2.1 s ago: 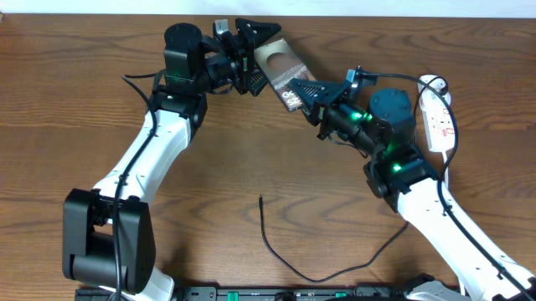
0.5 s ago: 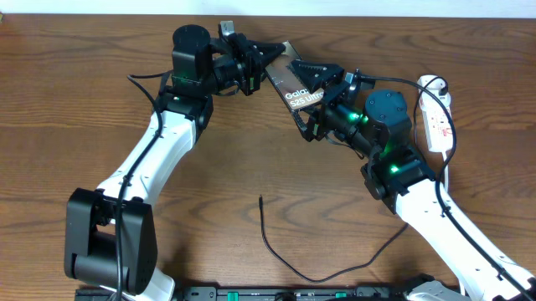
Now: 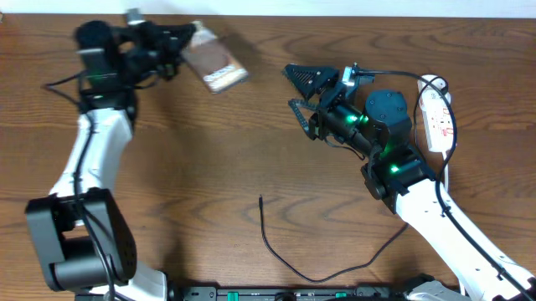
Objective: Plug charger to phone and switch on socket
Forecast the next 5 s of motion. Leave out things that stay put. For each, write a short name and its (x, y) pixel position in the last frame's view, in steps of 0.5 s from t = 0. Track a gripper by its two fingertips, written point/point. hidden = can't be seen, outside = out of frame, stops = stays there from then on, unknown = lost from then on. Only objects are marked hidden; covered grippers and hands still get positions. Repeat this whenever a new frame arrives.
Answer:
Galaxy smartphone: (213, 58) (174, 80) (153, 86) (150, 86) (150, 87) (150, 88) (151, 90) (152, 91) (147, 89) (140, 81) (137, 71)
black charging cable: (384, 247) (384, 247) (384, 247) (384, 247) (384, 247) (384, 247) (384, 247) (379, 244) (358, 232) (343, 217) (354, 218)
robot's left gripper: (193, 29)/(193, 28) (159, 47)/(159, 46) (146, 49)/(146, 48) (141, 50)/(140, 49) (141, 50)/(140, 49) (141, 50)/(140, 49) (143, 54)/(142, 53) (143, 54)/(143, 53) (141, 52)/(141, 51) (125, 42)/(125, 42) (118, 31)/(118, 31)
robot's right gripper: (286, 71)/(289, 100) (248, 123)/(271, 133) (241, 189)/(272, 191) (244, 185)/(285, 183) (246, 196)/(284, 197) (252, 206)/(278, 207) (256, 210)/(272, 210) (260, 209)/(260, 209) (203, 218)/(203, 218) (190, 202)/(190, 202) (196, 173)/(196, 173)

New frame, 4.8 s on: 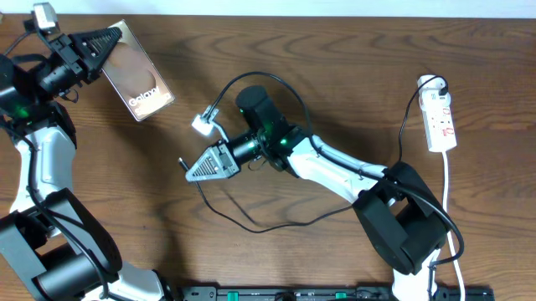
Galaxy smartphone: (137, 71) (137, 71) (137, 72) (137, 73) (137, 73) (137, 73) (137, 73) (140, 72) (151, 69) (164, 64) (170, 64)
black charging cable: (342, 210) (374, 229) (394, 248) (394, 248) (394, 248) (391, 246) (368, 230) (346, 211) (344, 201) (342, 196) (341, 194)
robot's left gripper: (118, 32)/(118, 31) (119, 32)/(119, 32) (119, 33)/(119, 32) (120, 34)/(120, 33) (120, 34)/(120, 33) (120, 34)/(120, 33) (120, 34)/(120, 33) (120, 33)/(119, 32) (141, 30)/(140, 30) (151, 24)/(151, 23) (154, 24)/(154, 24)
robot's right gripper: (189, 176)/(189, 176) (238, 177)/(238, 177) (275, 179)/(290, 178) (275, 176)/(291, 176) (274, 178)/(284, 178) (280, 176)/(280, 176) (208, 175)/(208, 175) (190, 160)/(190, 160) (198, 129)/(198, 129) (197, 126)/(197, 126) (197, 120)/(197, 120)

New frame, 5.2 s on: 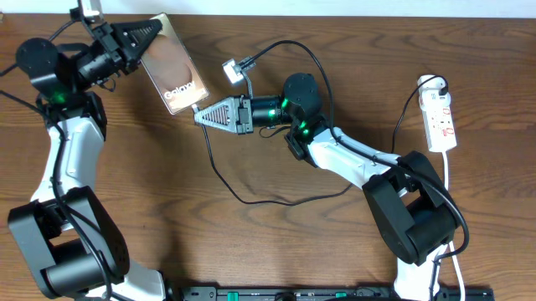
Galaxy smartphone: (173, 64) (174, 64) (174, 63) (174, 63) (174, 63) (176, 64) (180, 66) (182, 70) (184, 74) stops
robot's left gripper: (160, 25)/(160, 24) (162, 25)/(161, 24) (160, 24)/(160, 24) (160, 25)/(160, 24) (160, 24)/(160, 24) (162, 26)/(161, 26) (170, 27)/(170, 26) (174, 32)/(174, 31) (177, 37)/(177, 37) stops
robot's right gripper: (197, 118)/(197, 118) (199, 116)/(199, 116) (199, 117)/(199, 117) (199, 117)/(199, 117) (199, 117)/(199, 117) (199, 118)/(199, 118) (199, 121)/(199, 121) (200, 126)/(200, 126) (201, 131)/(201, 131) stops

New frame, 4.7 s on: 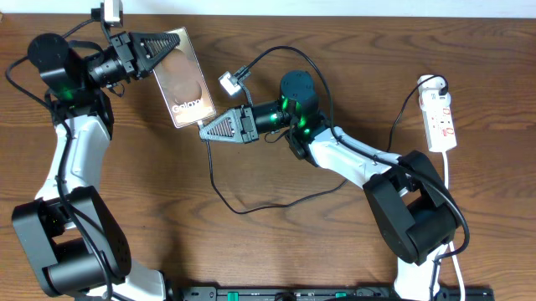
robot's left gripper: (179, 40)/(179, 40) (177, 37)/(177, 37) (178, 35)/(178, 35) (174, 29)/(174, 29) (174, 29)/(174, 29) (176, 32)/(176, 31) (177, 33)/(177, 33) (175, 31)/(175, 30) (177, 34)/(177, 33) (179, 38)/(179, 38) (180, 40)/(180, 39)

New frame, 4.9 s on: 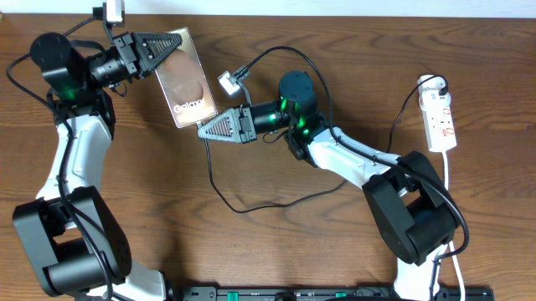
Galaxy smartphone: (186, 78) (185, 77) (183, 78) (180, 85) (170, 88) (173, 99) (189, 141) (188, 164) (185, 176) (184, 178) (185, 182)
black charging cable: (333, 190) (333, 190) (333, 190) (333, 190) (330, 190) (332, 194) (351, 216) (359, 221) (363, 221) (366, 222) (369, 223)
robot's left gripper: (180, 40)/(180, 39) (178, 39)/(179, 38) (178, 39)/(178, 39) (183, 47)/(183, 47) (160, 47)/(160, 47) (168, 64)/(168, 64) (180, 111)/(181, 110) (171, 147)/(172, 146) (165, 157)/(175, 145) (161, 164)/(176, 145) (160, 172)/(178, 149)
robot's right gripper: (201, 133)/(201, 133) (199, 129)/(199, 129) (199, 129)/(199, 129) (199, 120)/(204, 116) (247, 108)/(264, 124) (276, 126)/(307, 136) (292, 117)/(327, 123) stops

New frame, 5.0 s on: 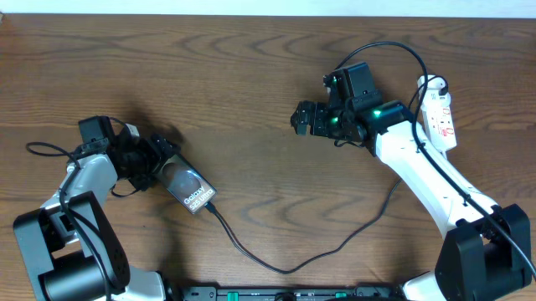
robot's left gripper: (160, 171)/(178, 149) (159, 179)/(178, 155) (157, 187)/(177, 162) (142, 185)/(168, 164) (153, 137)/(191, 134) stops
robot's right gripper: (293, 119)/(328, 125) (293, 119)/(329, 125) (293, 119)/(329, 125) (294, 123)/(330, 129) (293, 130)/(328, 136) (398, 69)/(437, 81) (462, 97)/(500, 111) (426, 110)/(453, 118) (421, 106)/(449, 110) (421, 109)/(448, 112) (419, 107)/(444, 111)

